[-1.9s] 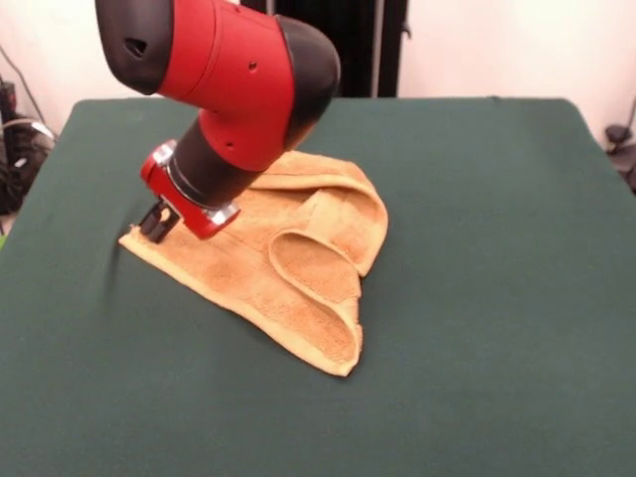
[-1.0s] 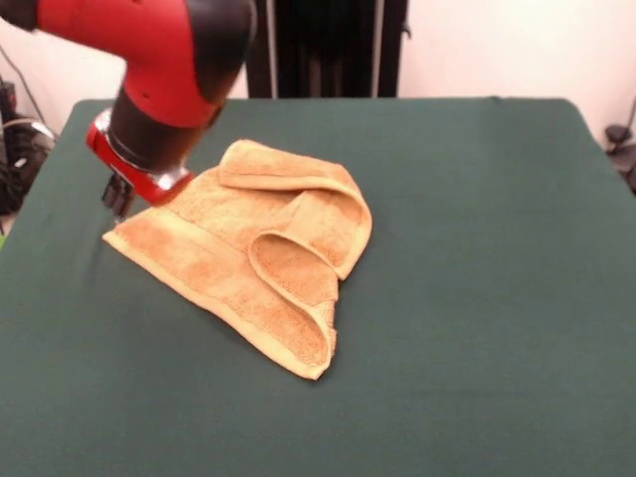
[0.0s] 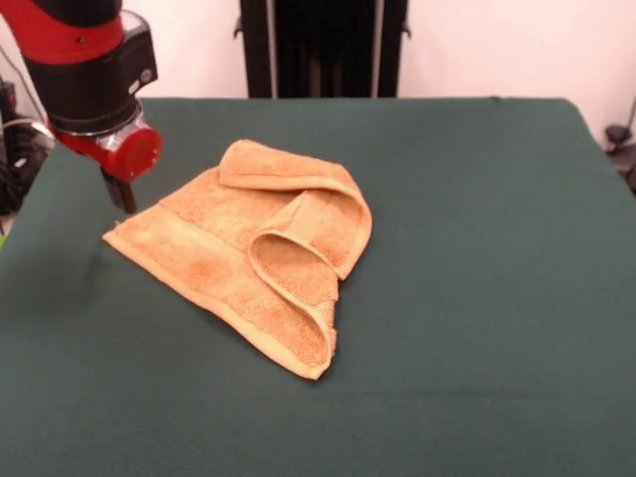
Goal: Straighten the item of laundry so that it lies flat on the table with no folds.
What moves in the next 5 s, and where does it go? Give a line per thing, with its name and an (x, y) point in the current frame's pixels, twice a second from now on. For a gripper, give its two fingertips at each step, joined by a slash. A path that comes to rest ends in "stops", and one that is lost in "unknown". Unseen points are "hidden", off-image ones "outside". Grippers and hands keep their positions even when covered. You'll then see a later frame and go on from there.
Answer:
gripper: (142, 216)/(142, 216) (219, 233)/(219, 233) (302, 215)/(302, 215) (339, 175)/(339, 175) (335, 177)/(335, 177) (316, 199)/(316, 199) (294, 199)/(294, 199) (270, 186)/(270, 186) (264, 196)/(264, 196) (277, 219)/(277, 219) (298, 226)/(298, 226)

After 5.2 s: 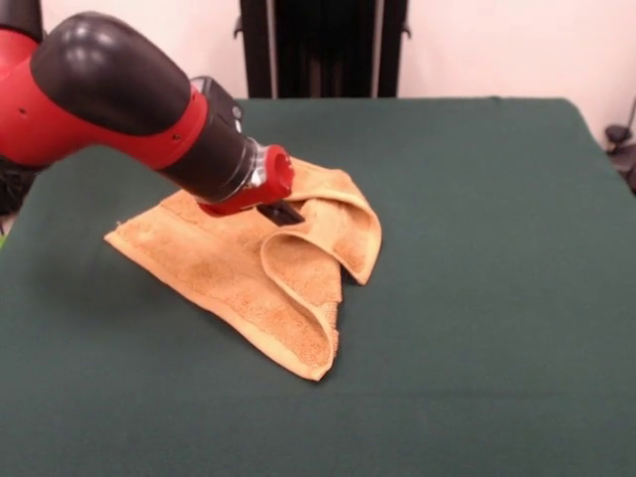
gripper: (300, 226)/(300, 226) (315, 227)/(315, 227) (311, 225)/(311, 225) (322, 208)/(322, 208) (354, 144)/(354, 144) (365, 143)/(365, 143) (351, 175)/(351, 175) (334, 189)/(334, 189) (324, 189)/(324, 189) (301, 191)/(301, 191) (268, 200)/(268, 200)

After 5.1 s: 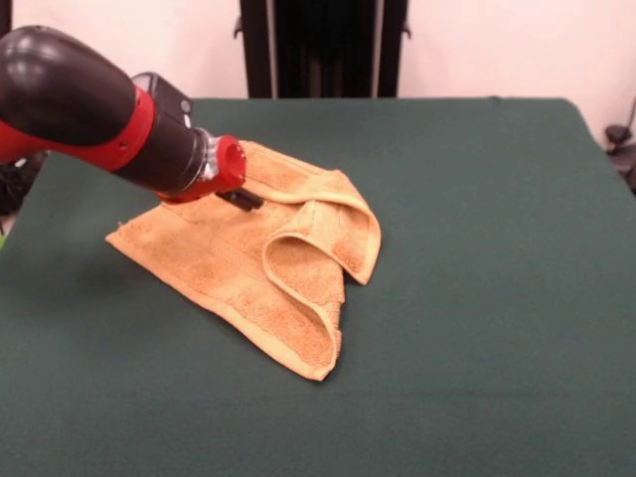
orange towel: (262, 248) (262, 248) (262, 248) (262, 248) (263, 248) (264, 248) (266, 248) (269, 247) (285, 243) (296, 239) (303, 236)
gripper: (257, 208)/(257, 208) (258, 216)/(258, 216) (273, 214)/(273, 214) (295, 211)/(295, 211) (300, 213)/(300, 213) (301, 214)/(301, 214) (303, 214)/(303, 214) (311, 214)/(311, 214) (335, 209)/(335, 209) (349, 206)/(349, 206) (367, 202)/(367, 202)

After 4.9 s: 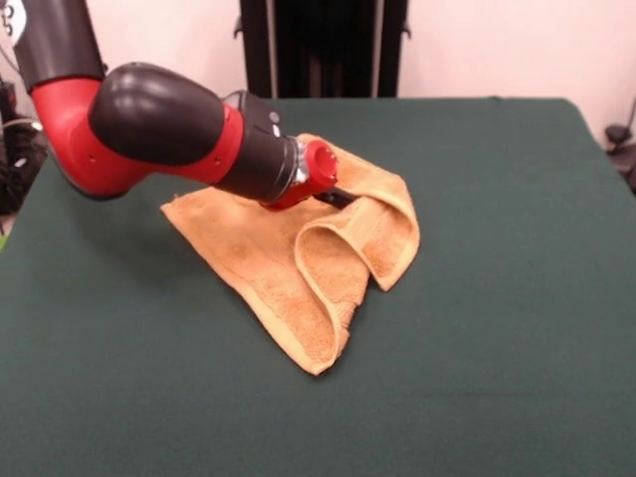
orange towel: (300, 237) (309, 233) (319, 225) (329, 214) stops
gripper: (360, 204)/(360, 204) (376, 194)/(376, 194) (406, 170)/(406, 170) (425, 143)/(425, 143) (438, 99)/(438, 99) (437, 77)/(437, 77) (416, 95)/(416, 95) (379, 124)/(379, 124) (371, 120)/(371, 120) (368, 120)/(368, 120) (384, 137)/(384, 137)

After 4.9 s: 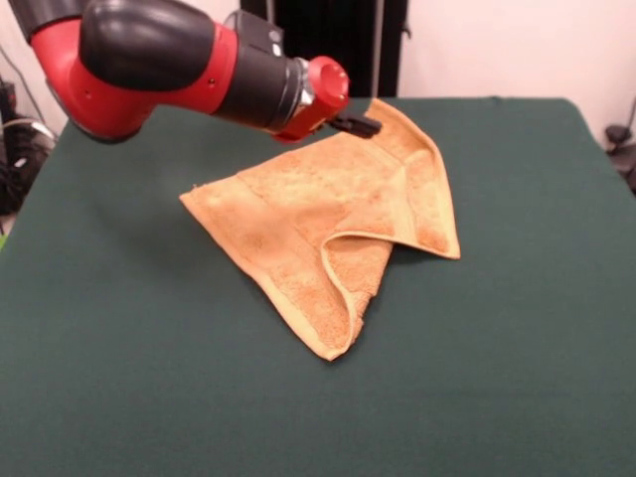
orange towel: (332, 215) (332, 215) (332, 215) (332, 216) (332, 216) (334, 216) (342, 219) (370, 241) (385, 251) (399, 260) (395, 260)
gripper: (379, 131)/(379, 131) (404, 172)/(404, 172) (423, 215)/(423, 215) (431, 241)/(431, 241) (430, 244)/(430, 244) (437, 249)/(437, 249) (463, 260)/(463, 260) (540, 290)/(540, 290) (587, 315)/(587, 315) (586, 316)/(586, 316) (560, 310)/(560, 310)

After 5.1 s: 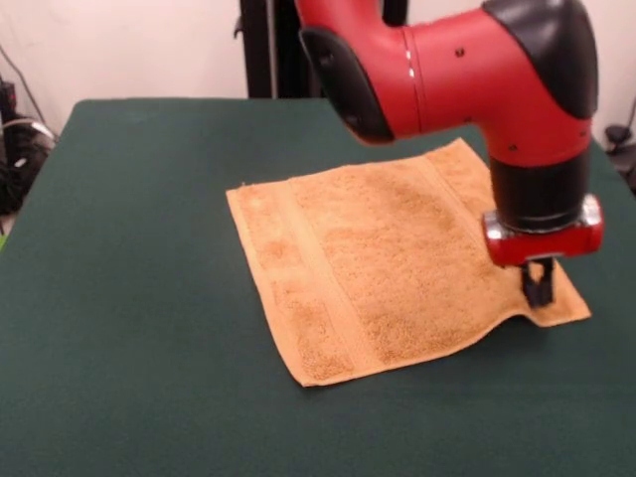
orange towel: (395, 260) (386, 259) (394, 259) (394, 259) (394, 259) (394, 259) (394, 259) (394, 260) (391, 266) (387, 272) (377, 286)
gripper: (546, 306)/(546, 306) (465, 279)/(465, 279) (428, 238)/(428, 238) (395, 208)/(395, 208) (400, 211)/(400, 211) (401, 238)/(401, 238) (367, 259)/(367, 259) (293, 301)/(293, 301) (263, 328)/(263, 328) (255, 338)/(255, 338) (244, 356)/(244, 356)

